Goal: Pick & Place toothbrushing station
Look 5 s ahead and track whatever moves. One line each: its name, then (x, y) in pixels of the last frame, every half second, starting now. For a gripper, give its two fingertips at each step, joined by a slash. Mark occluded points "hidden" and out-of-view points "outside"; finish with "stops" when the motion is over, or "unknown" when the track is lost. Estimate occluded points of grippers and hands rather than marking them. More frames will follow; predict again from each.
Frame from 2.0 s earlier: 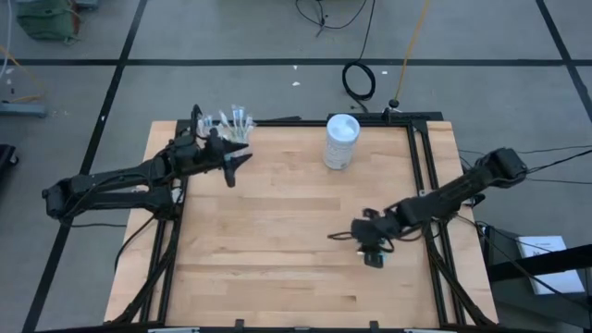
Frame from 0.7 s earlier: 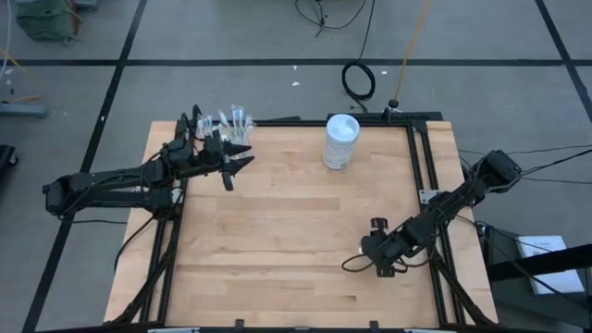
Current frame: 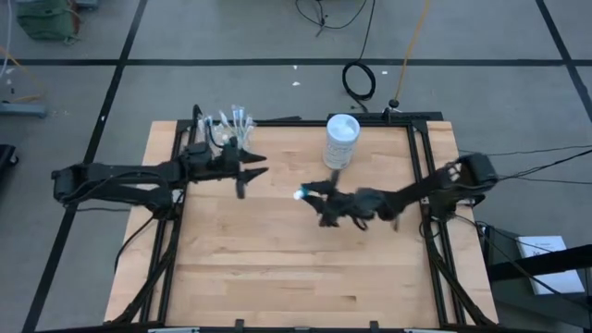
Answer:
small teal bottle with white cap: (304, 192) (291, 167) (290, 168) (289, 168) (288, 167) (288, 167) (275, 162) (244, 152) hidden hidden hidden
robot's left gripper: (266, 160)/(267, 170) (277, 160)/(280, 169) (280, 164)/(284, 172) (282, 165)/(284, 169) (282, 165)/(285, 173) (282, 166)/(284, 170) (270, 162)/(272, 166) (232, 154)/(235, 159) (221, 149)/(225, 153) (226, 146)/(230, 148) (228, 145)/(233, 149)
robot's right gripper: (301, 195)/(302, 187) (287, 169)/(287, 162) (286, 167)/(287, 160) (284, 169)/(285, 161) (284, 168)/(285, 161) (284, 168)/(285, 161) (283, 174)/(286, 162) (282, 181)/(284, 169) stops

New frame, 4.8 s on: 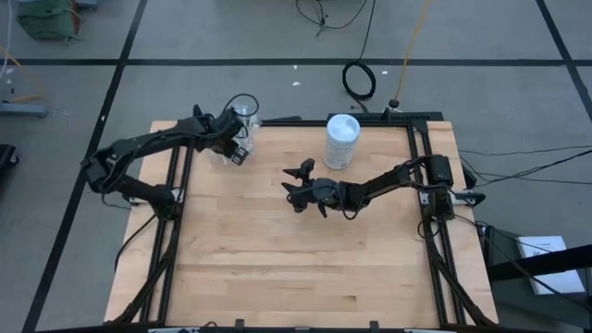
robot's left gripper: (229, 146)/(232, 149) (228, 140)/(236, 147) (224, 128)/(228, 132) (220, 134)/(221, 135) (224, 155)/(224, 156) (228, 165)/(228, 165) (231, 173)/(231, 173) (234, 179)/(234, 180) stops
robot's right gripper: (281, 182)/(283, 170) (281, 182)/(283, 170) (290, 180)/(291, 171) (333, 169)/(333, 169) (367, 184)/(367, 184) (374, 191)/(374, 191) stops

